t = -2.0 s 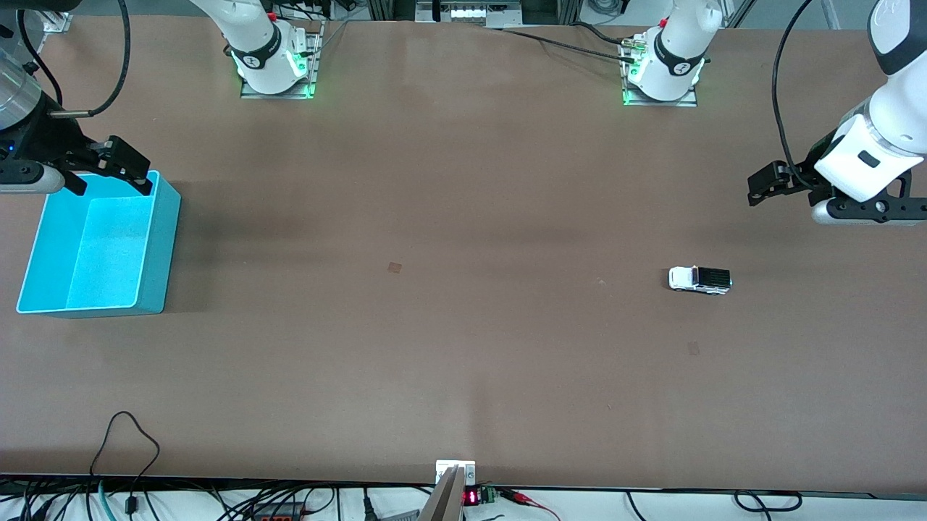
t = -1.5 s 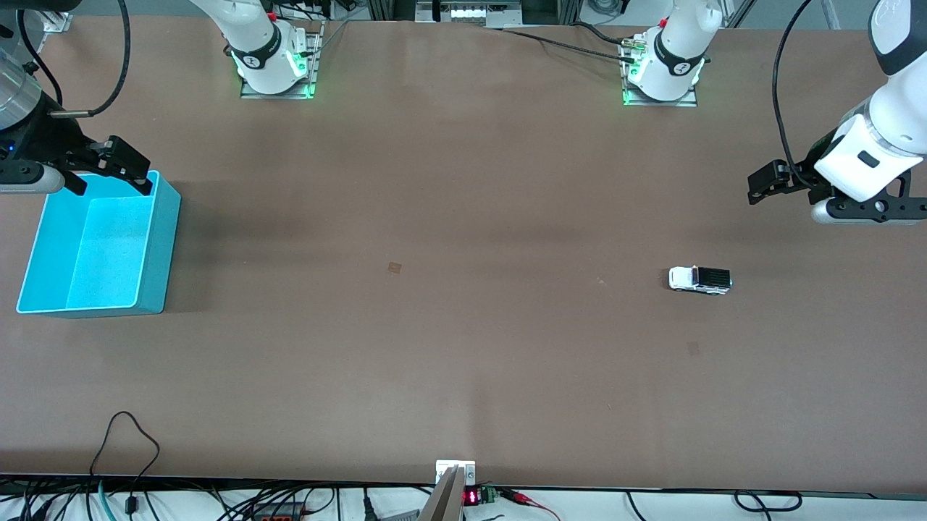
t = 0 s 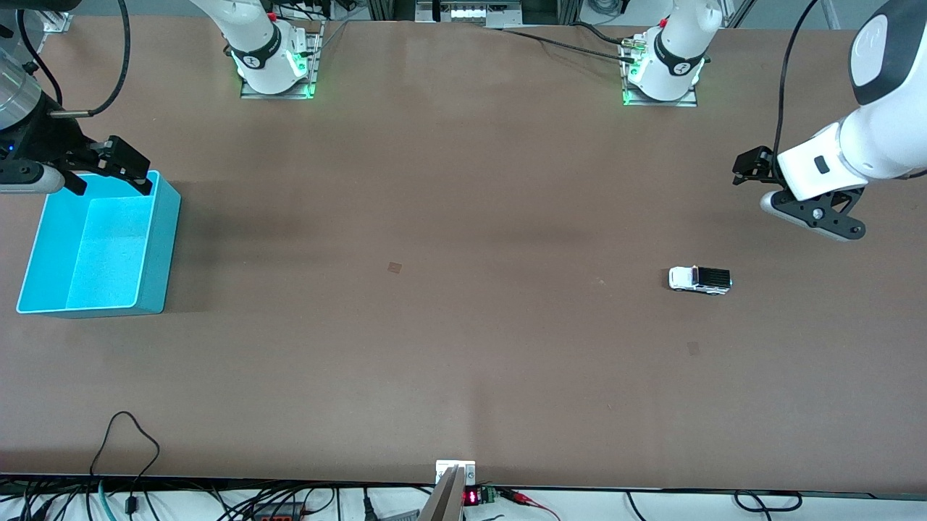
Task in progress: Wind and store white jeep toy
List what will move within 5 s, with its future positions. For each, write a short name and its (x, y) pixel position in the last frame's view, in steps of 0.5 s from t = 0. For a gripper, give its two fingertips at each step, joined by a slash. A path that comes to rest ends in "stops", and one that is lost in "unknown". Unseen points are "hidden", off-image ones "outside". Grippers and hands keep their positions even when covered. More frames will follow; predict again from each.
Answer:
white jeep toy: (700, 279) (700, 279) (700, 279) (700, 279) (700, 279) (700, 279) (700, 279) (700, 279) (701, 280) (713, 280) (733, 278)
robot's left gripper: (738, 180)/(787, 200) (740, 196)/(774, 230) (721, 222)/(742, 260) (713, 248)/(721, 286) (710, 259)/(715, 296) (706, 264)/(707, 293) (705, 261)/(707, 297) (703, 271)/(704, 290) (703, 271)/(704, 290) (715, 270)/(717, 290) (736, 269)/(739, 288)

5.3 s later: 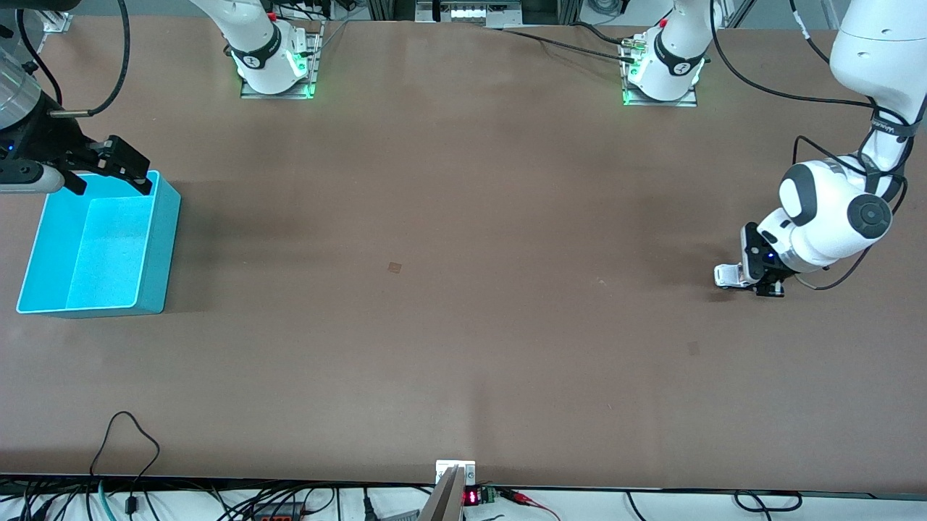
white jeep toy: (744, 276) (762, 275) (767, 274) (771, 274) (773, 274) (765, 273) (734, 270) (688, 267) (621, 263) (551, 258) (482, 253)
robot's left gripper: (748, 268)/(750, 287) (765, 265)/(768, 284) (772, 265)/(774, 284) (774, 265)/(777, 284) (777, 265)/(779, 284) (774, 260)/(776, 288) (792, 236)/(794, 275) (788, 228)/(799, 269) (773, 221)/(794, 260) (764, 210)/(800, 240) (743, 207)/(795, 222)

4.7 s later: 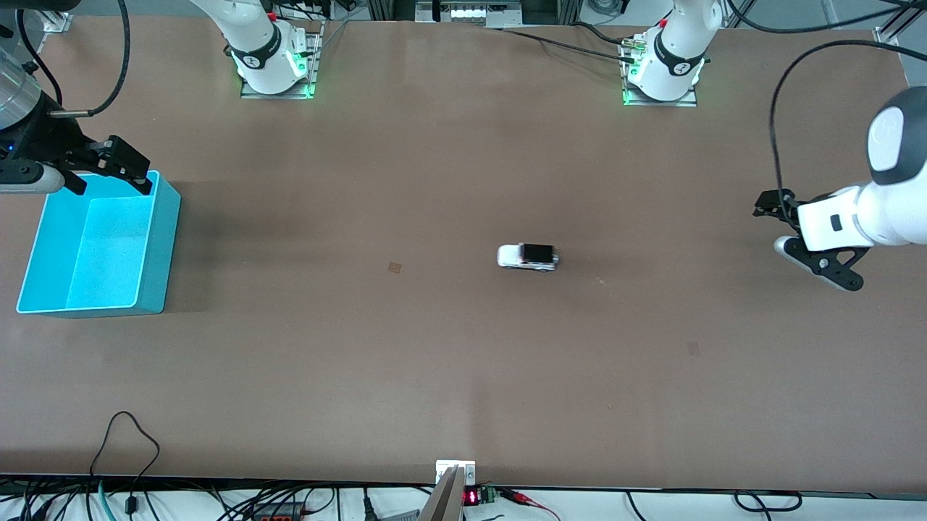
white jeep toy: (527, 256) (461, 252) (401, 249) (372, 246) (361, 245) (361, 245) (361, 245) hidden (361, 245) stops
robot's left gripper: (759, 211)/(800, 236) (748, 205)/(802, 213) (762, 212)/(819, 209) (758, 197)/(815, 194) (758, 194)/(814, 191) (755, 191)/(812, 189) (752, 188)/(809, 186) (753, 185)/(811, 184) stops
robot's right gripper: (89, 192)/(147, 191) (89, 192)/(147, 191) (89, 192)/(147, 191) (89, 192)/(147, 191) (120, 200)/(176, 196) (210, 224)/(260, 210) (299, 239)/(333, 206) (364, 257)/(386, 223) (355, 270)/(372, 236) stops

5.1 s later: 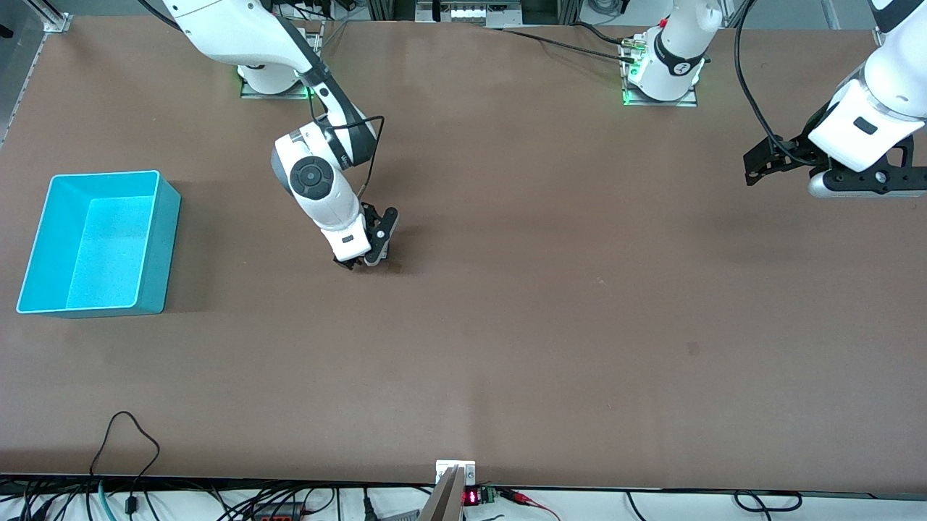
white jeep toy: (361, 245) (354, 254) (261, 266) (200, 258) (154, 243) (109, 228) (110, 223) (119, 220) (125, 222) stops
robot's right gripper: (361, 266)/(376, 237) (360, 266)/(369, 249) (259, 279)/(276, 261) (151, 266)/(175, 256) (100, 243)/(124, 240) (94, 239)/(116, 240) (105, 236)/(126, 237) (113, 234)/(133, 235) (120, 232)/(140, 233) (101, 240)/(140, 241) (75, 251)/(123, 245)

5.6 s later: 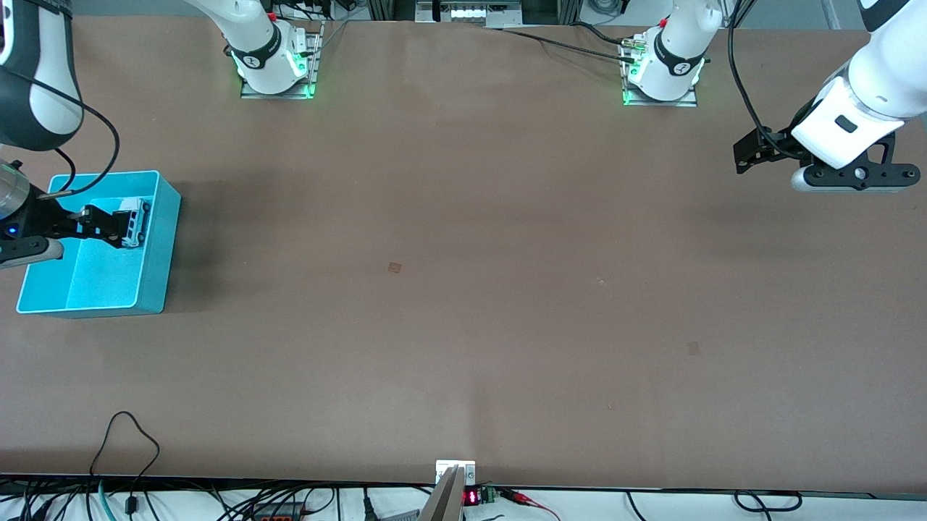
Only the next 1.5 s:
robot's right gripper: (71, 257)/(123, 247) (102, 236)/(153, 229) (86, 207)/(141, 197) (93, 197)/(148, 192)

